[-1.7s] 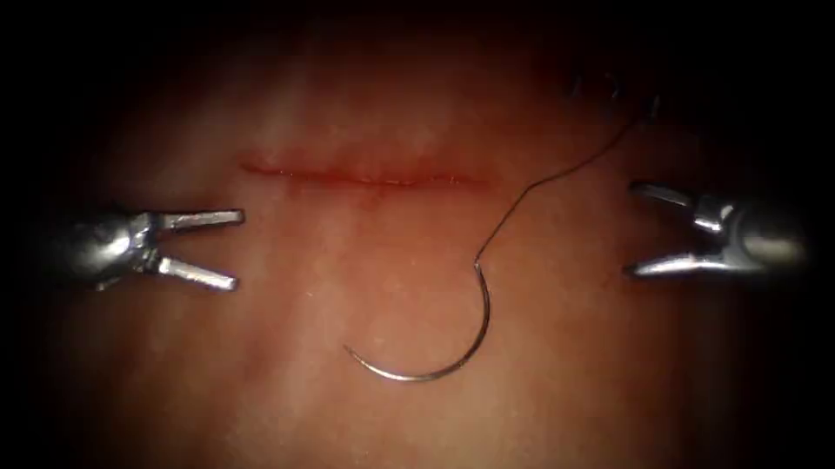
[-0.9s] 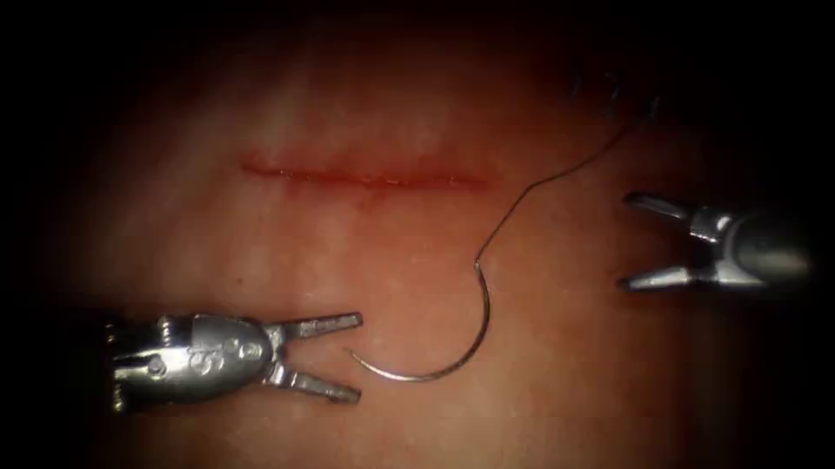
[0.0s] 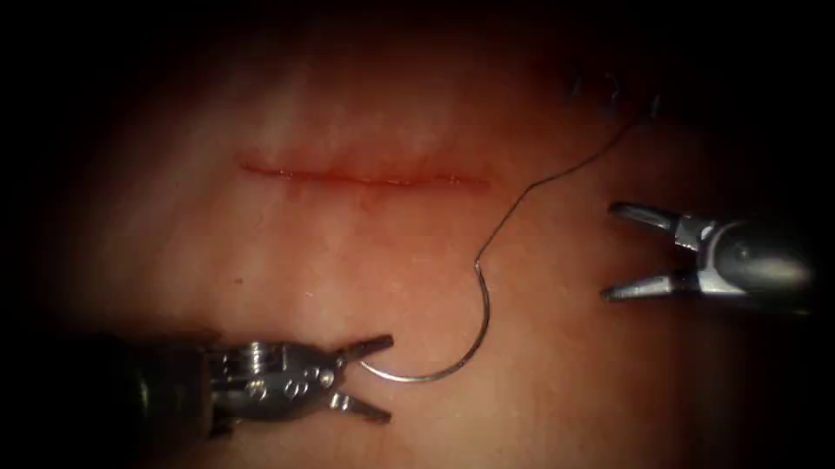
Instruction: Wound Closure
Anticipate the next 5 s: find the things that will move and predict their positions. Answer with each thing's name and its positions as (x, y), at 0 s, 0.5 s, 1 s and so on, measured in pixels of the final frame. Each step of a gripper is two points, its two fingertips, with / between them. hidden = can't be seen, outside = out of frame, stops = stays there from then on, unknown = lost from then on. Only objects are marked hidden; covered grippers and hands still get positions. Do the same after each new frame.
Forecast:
curved suture needle with thread: (441, 336) (417, 320) (394, 303) (394, 292) (399, 284) (399, 286) (399, 287) (397, 284) (413, 279) (430, 260) (413, 256)
left gripper: (391, 340)/(390, 418) (375, 346)/(375, 397) (359, 352)/(359, 376) (356, 343)/(354, 361) (356, 334)/(351, 351) (356, 334)/(351, 352) (356, 335)/(351, 353) (347, 317)/(342, 362) (336, 246)/(328, 388) (365, 215)/(354, 325) (390, 216)/(390, 289)
right gripper: (609, 208)/(603, 294) (602, 198)/(590, 280) (595, 187)/(578, 266) (549, 180)/(539, 249) (496, 177)/(495, 238) (454, 189)/(450, 248) (419, 199)/(414, 257) (408, 207)/(407, 224) (427, 194)/(427, 212) (445, 179)/(446, 199) (436, 173)/(436, 199)

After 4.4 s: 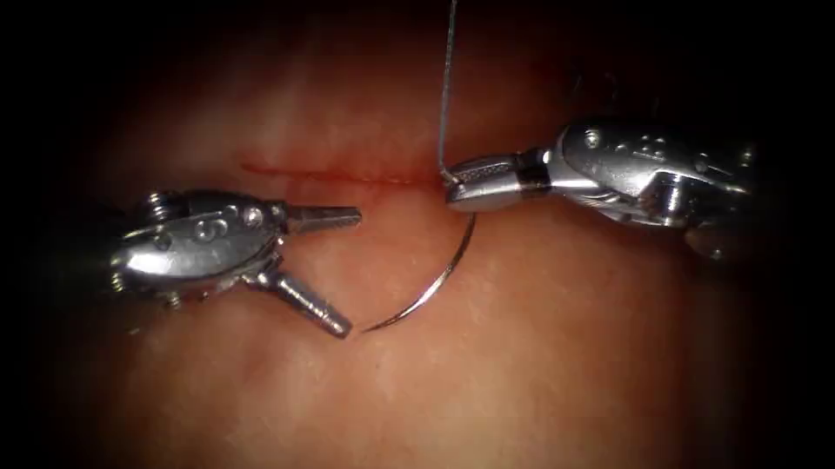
curved suture needle with thread: (433, 261) (416, 257) (400, 257) (389, 250) (385, 229) (386, 205) (389, 195) (393, 193) (401, 203) (404, 210) (404, 212)
left gripper: (360, 215)/(347, 332) (385, 216)/(382, 296) (401, 230)/(401, 294) (407, 260)/(404, 294) (407, 263)/(403, 276) (410, 241)/(407, 252) (414, 227)/(414, 240) (422, 220)/(421, 233) (434, 227)/(433, 238) (437, 232)/(437, 244) (438, 232)/(437, 242)
right gripper: (446, 180)/(447, 199) (438, 174)/(438, 199) (427, 173)/(429, 200) (413, 183)/(418, 210) (433, 131)/(435, 201) (462, 93)/(441, 189) (467, 88)/(427, 179) (457, 82)/(407, 170) (442, 81)/(390, 166) (434, 86)/(386, 162) (417, 124)/(404, 150)

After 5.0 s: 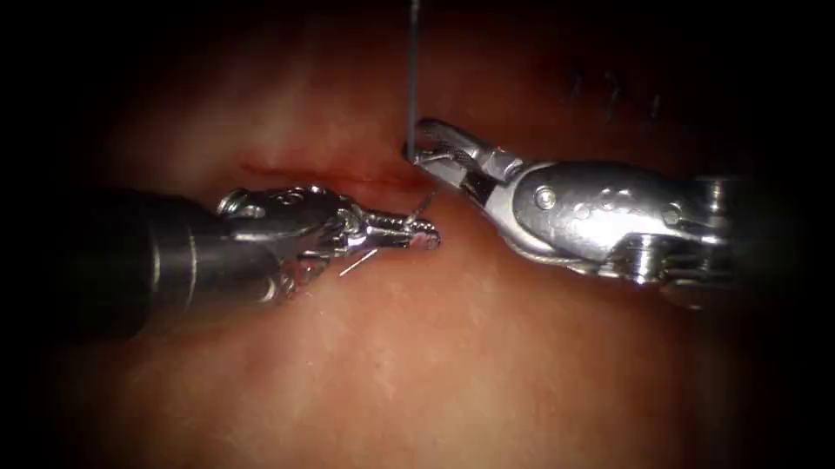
curved suture needle with thread: (404, 212) (416, 195) (410, 151) (399, 111) (366, 95) (333, 79) (323, 80) (319, 86) (314, 93) (310, 99) (302, 117)
left gripper: (438, 232)/(437, 242) (388, 158)/(424, 258) (354, 170)/(375, 271) (326, 183)/(333, 281) (320, 197)/(324, 280) (314, 212)/(315, 279) (311, 219)/(312, 276) (309, 224)/(310, 272) (308, 227)/(309, 270) (308, 229)/(308, 267) (305, 233)/(304, 267)
right gripper: (417, 124)/(404, 150) (431, 98)/(419, 122) (404, 69)/(398, 94) (377, 45)/(375, 69) (348, 42)/(346, 61) (319, 40)/(316, 54) (305, 43)/(302, 56) (294, 48)/(292, 61) (285, 53)/(284, 66) (278, 60)/(277, 73) (271, 83)/(272, 99)

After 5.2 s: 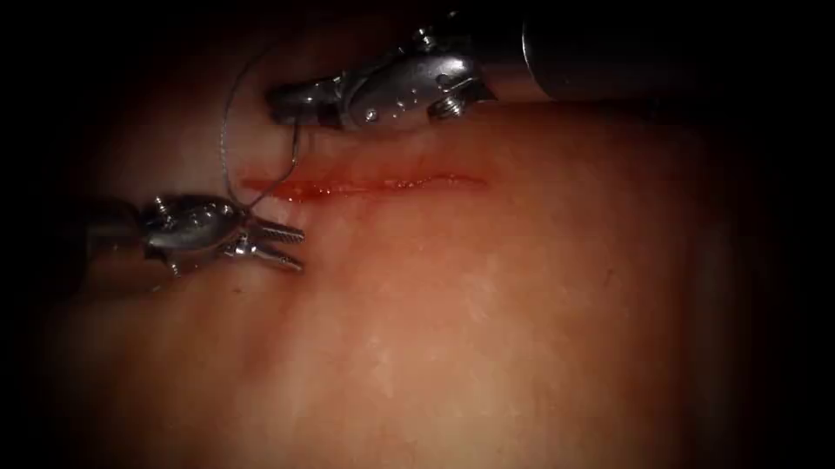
curved suture needle with thread: (299, 126) (309, 112) (311, 106) (313, 104) (310, 122) (303, 147) (293, 172) (297, 165) (301, 159) (308, 155) (329, 164)
right gripper: (267, 96)/(270, 113) (273, 79)/(275, 99) (280, 66)/(280, 83) (286, 56)/(283, 71) (283, 62)/(282, 78) (274, 85)/(271, 101) (278, 117)/(273, 133) (282, 105)/(278, 121) (287, 93)/(284, 110) (288, 85)/(285, 102) (280, 98)/(277, 115)

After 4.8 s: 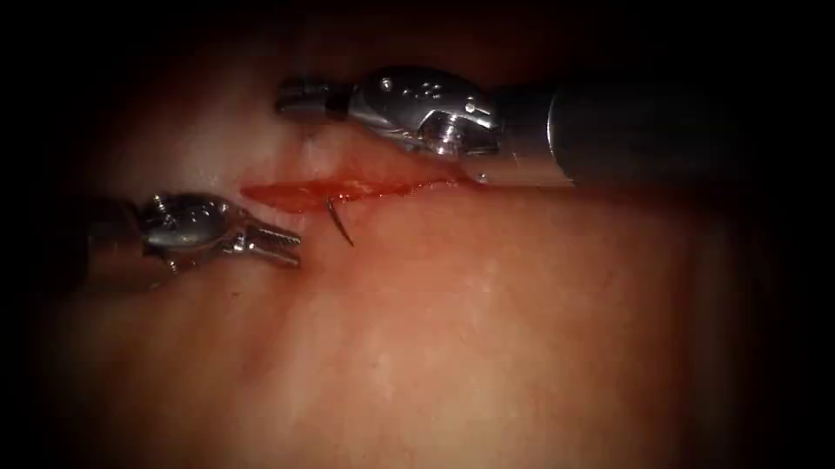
curved suture needle with thread: (320, 160) (342, 169) (316, 167) (316, 165) (316, 164) (316, 164) (306, 181) (295, 219) (278, 215) (268, 137) (258, 59)
left gripper: (300, 241)/(299, 263) (300, 240)/(299, 259) (292, 232)/(291, 259) (273, 206)/(277, 278) (296, 193)/(299, 275) (331, 183)/(330, 266) (330, 211)/(330, 251) (318, 264)/(316, 285) (292, 270)/(287, 292) (289, 188)/(286, 210) (286, 106)/(284, 129)
right gripper: (279, 89)/(277, 106) (282, 113)/(278, 129) (321, 95)/(304, 146) (326, 90)/(313, 140) (334, 87)/(320, 136) (343, 84)/(326, 132) (346, 83)/(330, 130) (348, 82)/(333, 128) (343, 85)/(329, 132) (355, 82)/(340, 121) (367, 79)/(351, 111)

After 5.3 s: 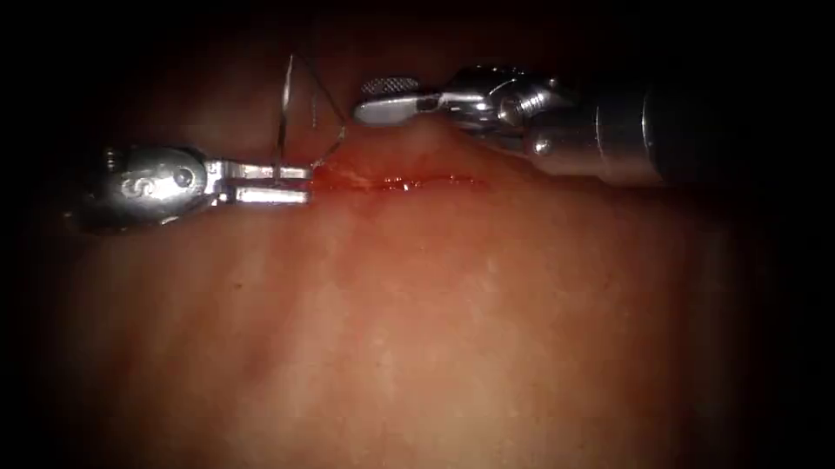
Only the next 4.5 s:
curved suture needle with thread: (283, 124) (312, 142) (320, 144) (319, 140) (317, 138) (318, 137) (319, 137) (318, 152) (332, 148) (335, 150)
left gripper: (311, 173)/(308, 197) (335, 201)/(332, 225) (339, 204)/(336, 230) (336, 201)/(334, 227) (331, 198)/(329, 224) (328, 199)/(326, 225) (328, 204)/(325, 230) (315, 214)/(302, 272) (282, 147)/(245, 304) (256, 119)/(227, 267)
right gripper: (363, 87)/(354, 113) (339, 102)/(338, 125) (330, 100)/(330, 122) (325, 102)/(326, 122) (313, 109)/(320, 126) (308, 113)/(317, 125) (310, 116)/(316, 123) (312, 117)/(318, 125) (323, 115)/(330, 125) (326, 119)/(333, 128)

